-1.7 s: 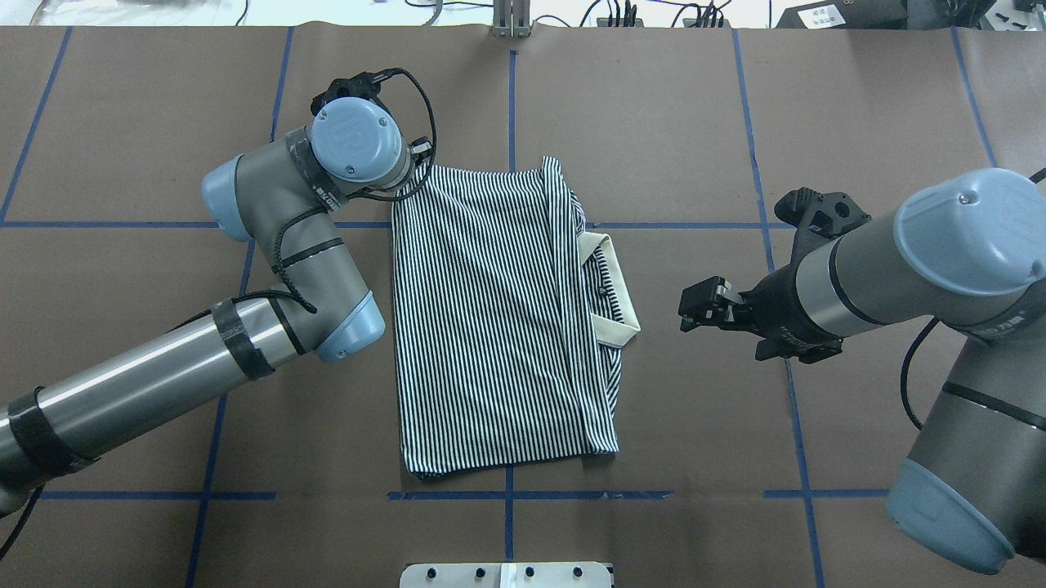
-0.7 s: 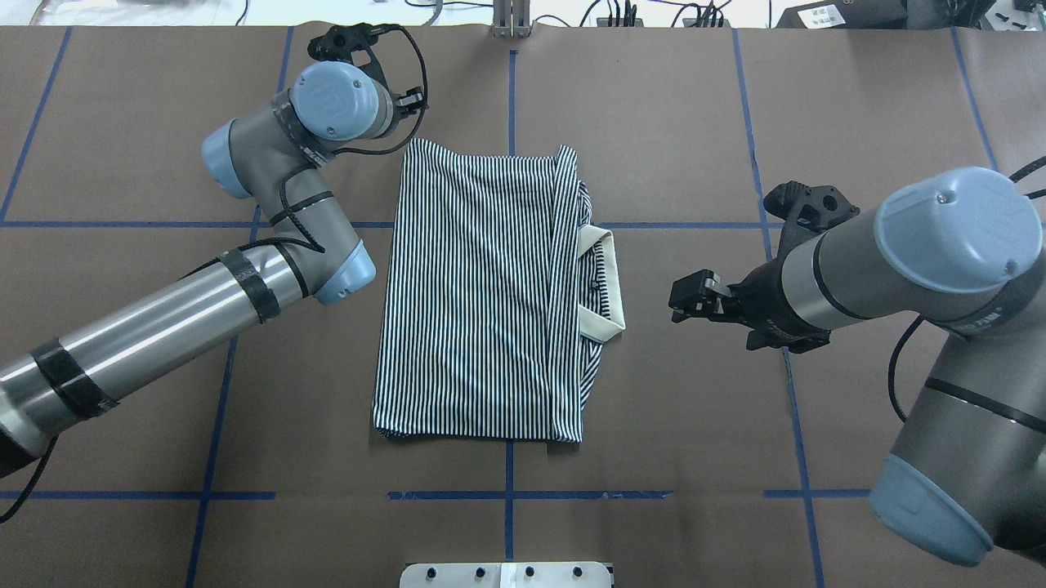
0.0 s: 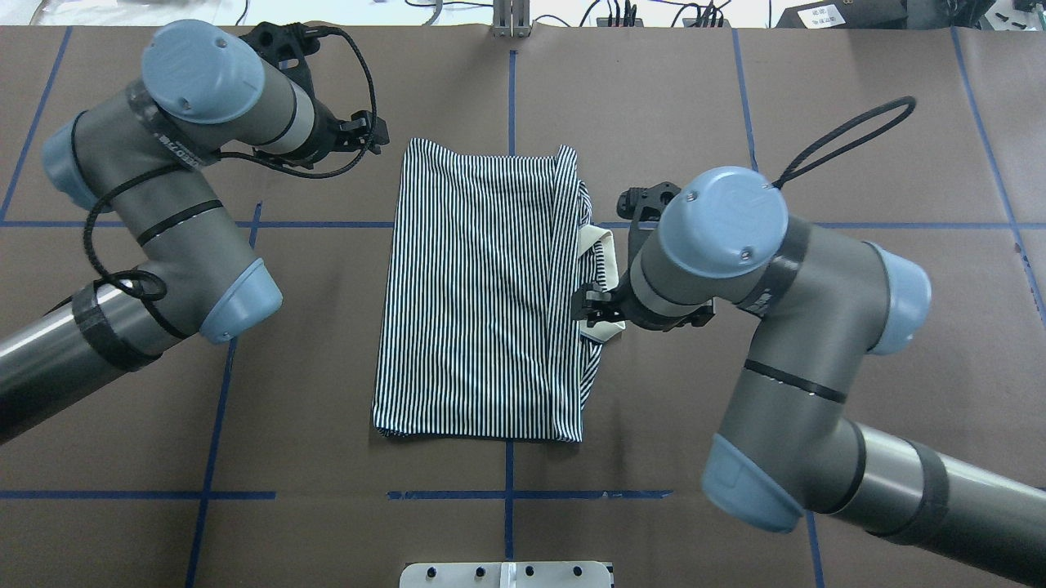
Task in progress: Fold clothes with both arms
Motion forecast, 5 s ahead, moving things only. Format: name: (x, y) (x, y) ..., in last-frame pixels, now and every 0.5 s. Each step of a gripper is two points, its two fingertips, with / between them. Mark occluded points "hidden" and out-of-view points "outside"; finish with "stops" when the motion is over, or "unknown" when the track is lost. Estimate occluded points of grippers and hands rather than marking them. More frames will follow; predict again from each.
robot's left gripper: (316, 160)/(377, 147) (298, 184)/(363, 171) (297, 196)/(362, 184) (299, 200)/(364, 188) (301, 199)/(366, 187) (307, 198)/(371, 185) (313, 201)/(377, 189) stops
robot's right gripper: (595, 320)/(663, 324) (541, 369)/(606, 365) (526, 395)/(588, 389) (539, 409)/(601, 400) (548, 414)/(609, 403) (567, 416)/(627, 403) (621, 403)/(681, 387) (614, 367)/(677, 348) (556, 339)/(614, 318) (566, 356)/(622, 335) (575, 361)/(631, 340)

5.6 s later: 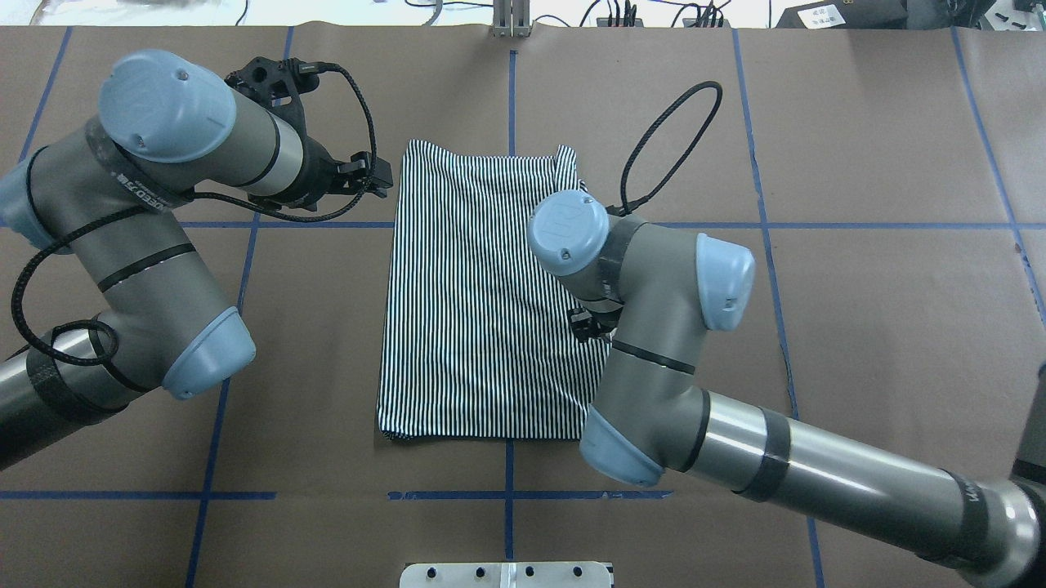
robot's left gripper: (317, 202)/(381, 190) (317, 202)/(381, 190) (315, 199)/(379, 187) (297, 191)/(362, 180) (264, 181)/(331, 173) (261, 180)/(328, 173) (262, 180)/(329, 173) (265, 179)/(332, 171) (265, 178)/(332, 171) (263, 178)/(330, 170) (261, 170)/(328, 162)
robot's right gripper: (612, 338)/(669, 318) (659, 302)/(721, 280) (568, 226)/(626, 207) (544, 228)/(598, 209) (547, 246)/(600, 226) (558, 255)/(611, 234) (564, 258)/(616, 237) (625, 229)/(678, 206) (661, 186)/(717, 161) (607, 171)/(666, 150) (569, 174)/(624, 156)

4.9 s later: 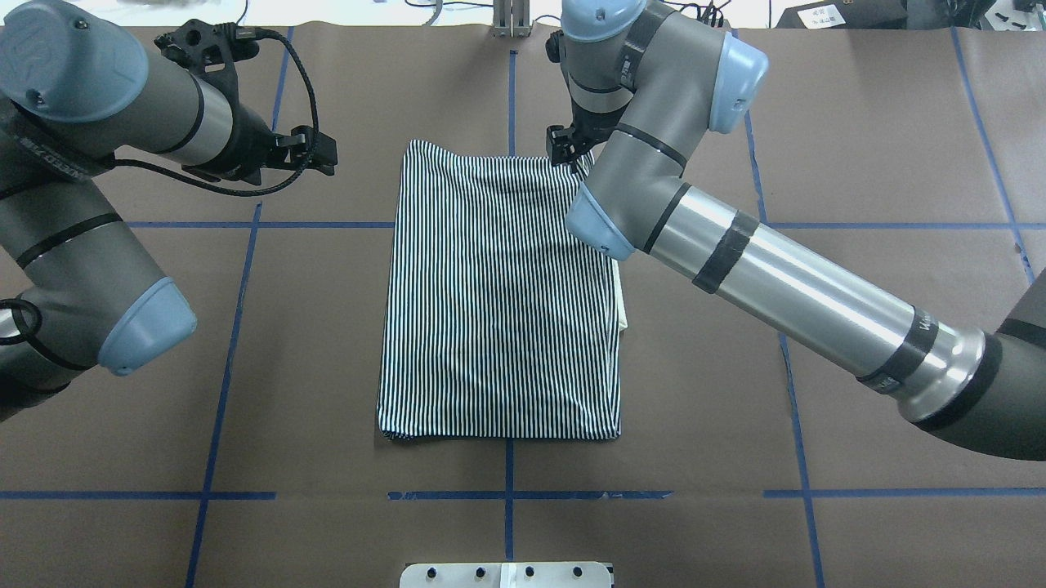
robot's left gripper: (261, 173)/(328, 165) (260, 166)/(328, 157) (260, 165)/(328, 157) (264, 172)/(331, 161) (320, 273)/(383, 247) (355, 402)/(410, 364) (362, 453)/(416, 412) (363, 452)/(415, 413) (367, 448)/(411, 414) (384, 436)/(398, 426) (393, 429)/(395, 428)
robot's right gripper: (570, 170)/(626, 151) (586, 186)/(639, 168) (604, 188)/(657, 169) (593, 184)/(648, 169) (621, 233)/(684, 228) (618, 270)/(685, 277) (617, 279)/(685, 287) stops

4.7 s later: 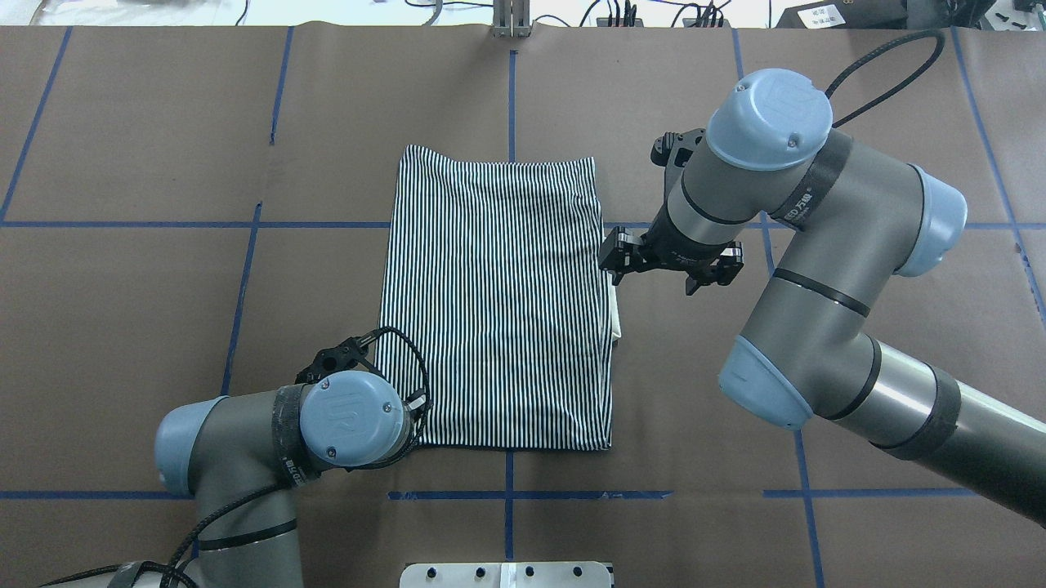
robot's right gripper: (616, 280)/(684, 288) (611, 285)/(678, 297) (569, 333)/(630, 366) (537, 377)/(585, 423) (524, 376)/(565, 423) (538, 384)/(580, 430) (548, 401)/(591, 447) (549, 406)/(590, 450) (551, 413)/(580, 445) (552, 417)/(574, 440) (557, 427)/(560, 429)

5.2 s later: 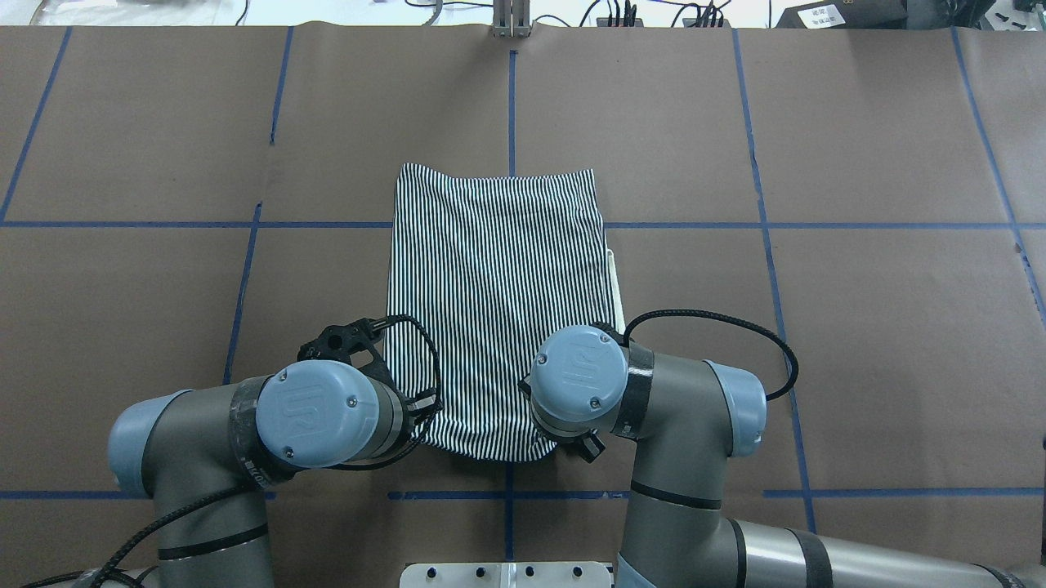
striped shirt with cream collar: (500, 315) (499, 319) (494, 346) (492, 346) (492, 320) (494, 297) (494, 269) stops
robot's left gripper: (402, 423)/(405, 422) (410, 431)/(412, 430) (405, 479)/(407, 478) (397, 460)/(400, 459) (386, 411)/(389, 410) (381, 363)/(383, 362) (351, 248)/(370, 237) (316, 218)/(368, 191) (322, 225)/(376, 197) (313, 215)/(369, 189) (293, 210)/(349, 183)
robot's right gripper: (555, 425)/(557, 427) (557, 418)/(560, 420) (563, 440)/(566, 443) (562, 423)/(565, 426) (568, 383)/(571, 385) (563, 335)/(565, 337) (532, 210)/(535, 213) (538, 144)/(571, 169) (528, 143)/(578, 176) (509, 208)/(566, 211) (522, 211)/(576, 197)

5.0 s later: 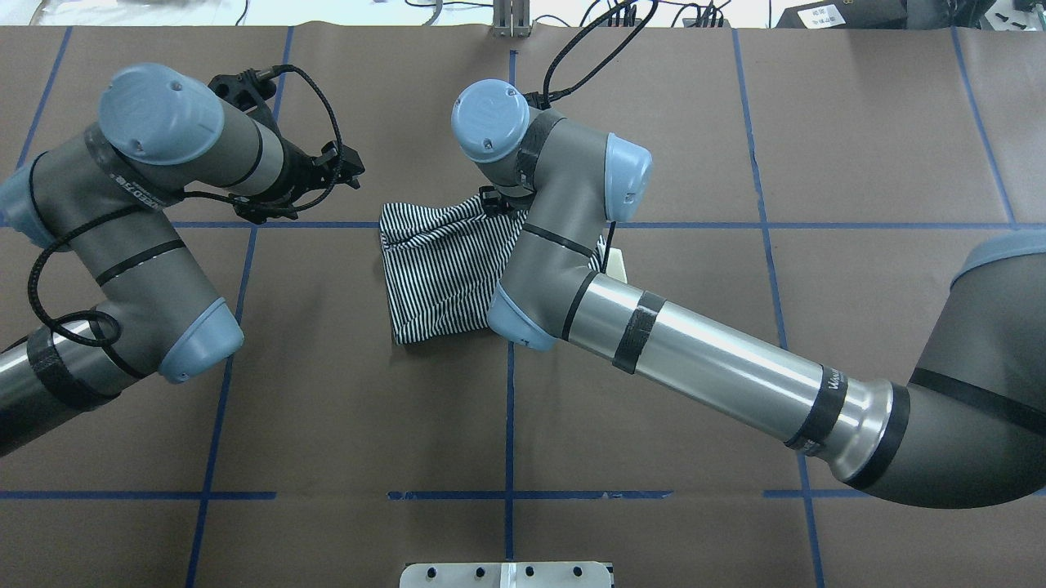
robot's left gripper: (292, 210)/(349, 183) (292, 211)/(349, 183) (331, 223)/(386, 199) (362, 241)/(411, 218) (375, 242)/(413, 225) (391, 234)/(404, 228) (394, 223)/(394, 223) (378, 208)/(379, 208) (372, 206)/(375, 205) (329, 182)/(371, 168) (176, 124)/(238, 117)
robot's right gripper: (523, 210)/(576, 195) (567, 147)/(618, 126) (569, 115)/(623, 97) (580, 98)/(638, 87) (583, 97)/(641, 87) (584, 97)/(641, 88) (587, 99)/(644, 90) (590, 102)/(647, 92) (593, 103)/(650, 94) (624, 89)/(683, 83) (785, 78)/(850, 67)

